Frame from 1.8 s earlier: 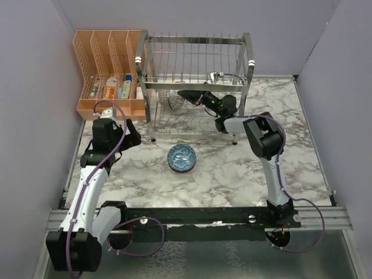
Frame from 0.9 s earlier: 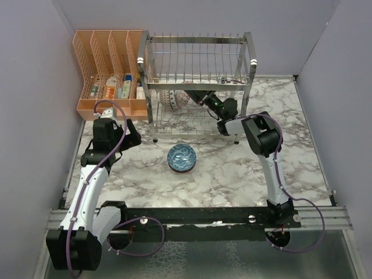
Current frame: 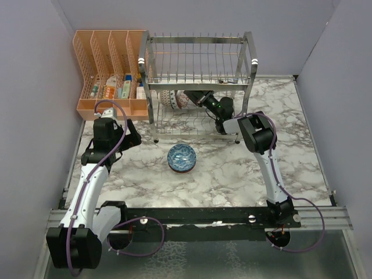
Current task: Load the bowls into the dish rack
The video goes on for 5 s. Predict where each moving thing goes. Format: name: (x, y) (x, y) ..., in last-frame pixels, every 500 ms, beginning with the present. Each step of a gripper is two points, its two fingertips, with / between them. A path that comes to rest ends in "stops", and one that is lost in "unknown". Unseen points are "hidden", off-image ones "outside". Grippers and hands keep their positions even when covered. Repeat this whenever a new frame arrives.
robot's right gripper: (185, 92)/(185, 92) (185, 92)/(185, 94) (184, 93)/(185, 95) (184, 92)/(184, 93) (183, 103)/(181, 106) (185, 122)/(183, 125) (183, 137)/(181, 140) (183, 165)/(181, 166) (178, 170)/(178, 166) (175, 176)/(183, 167) (166, 176)/(175, 166)

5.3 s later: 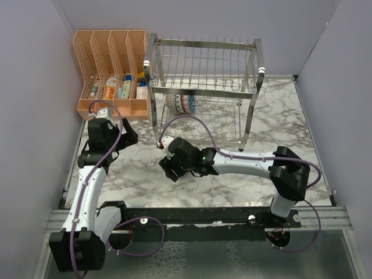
white bowl with blue floral interior: hidden hidden hidden (180, 157) (178, 153) (174, 148) (170, 143) (168, 129) (171, 119) (170, 118) (168, 119)
robot's right gripper: (167, 175)/(175, 165) (172, 168)/(173, 167) (173, 166)/(174, 165) (170, 163)/(171, 162) (173, 164)/(174, 163) (171, 155)/(172, 154) (168, 145)/(168, 144) (167, 127)/(167, 127) (169, 115)/(170, 115) (167, 112)/(167, 112) (165, 116)/(165, 117)

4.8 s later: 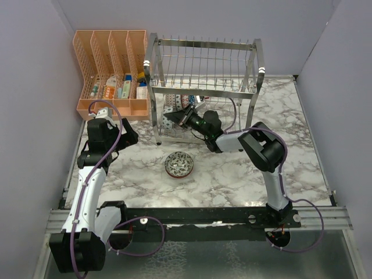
robot's right gripper: (165, 115)/(165, 115) (165, 116)/(165, 117) (163, 115)/(165, 116) (162, 117)/(165, 118) (164, 117)/(167, 119) (166, 120)/(170, 122) (170, 120)/(175, 121) (177, 141)/(182, 140) (173, 169)/(180, 163) (172, 176)/(176, 167) (174, 181)/(177, 175)

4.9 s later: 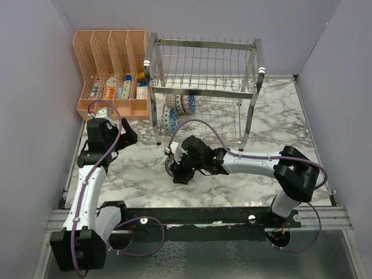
pink bowl with black floral interior: (179, 164) (178, 164) (177, 163) (177, 157) (178, 143) (182, 124) (184, 118) (182, 120) stops
robot's right gripper: (174, 182)/(177, 173) (174, 180)/(175, 177) (171, 175)/(171, 173) (168, 168)/(168, 167) (177, 142)/(178, 141) (180, 122)/(180, 122) (182, 113)/(182, 113) (181, 115)/(181, 115) (180, 112)/(180, 112) (180, 113)/(180, 115) (179, 113)/(181, 116)

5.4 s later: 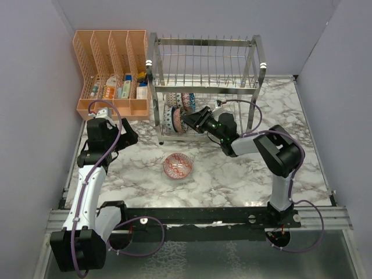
pale bowl with red geometric interior: (177, 166) (177, 166) (177, 166) (177, 166) (177, 166) hidden hidden (179, 167) hidden hidden (187, 153)
robot's right gripper: (182, 117)/(184, 120) (184, 122)/(190, 124) (168, 172)/(176, 165) (169, 186)/(174, 175) (173, 181)/(175, 177) (173, 175)/(174, 174) (173, 178)/(175, 175) (173, 183)/(176, 177) (174, 175)/(174, 174) (176, 169)/(177, 168) (182, 158)/(183, 157)

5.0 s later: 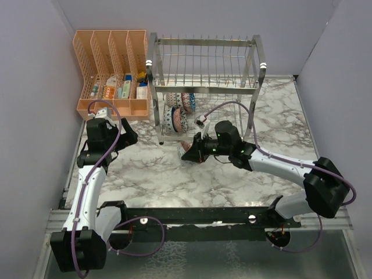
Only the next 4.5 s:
pale bowl with red geometric interior: (187, 153) (189, 137) (189, 133) (188, 123) (188, 120) (192, 119) (191, 120) (189, 120) stops
robot's right gripper: (182, 157)/(183, 156) (188, 137)/(188, 137) (188, 129)/(189, 129) (189, 119)/(189, 119) (191, 114)/(191, 115) (195, 113)/(195, 113) (193, 112)/(193, 113) (191, 114)/(191, 114) stops

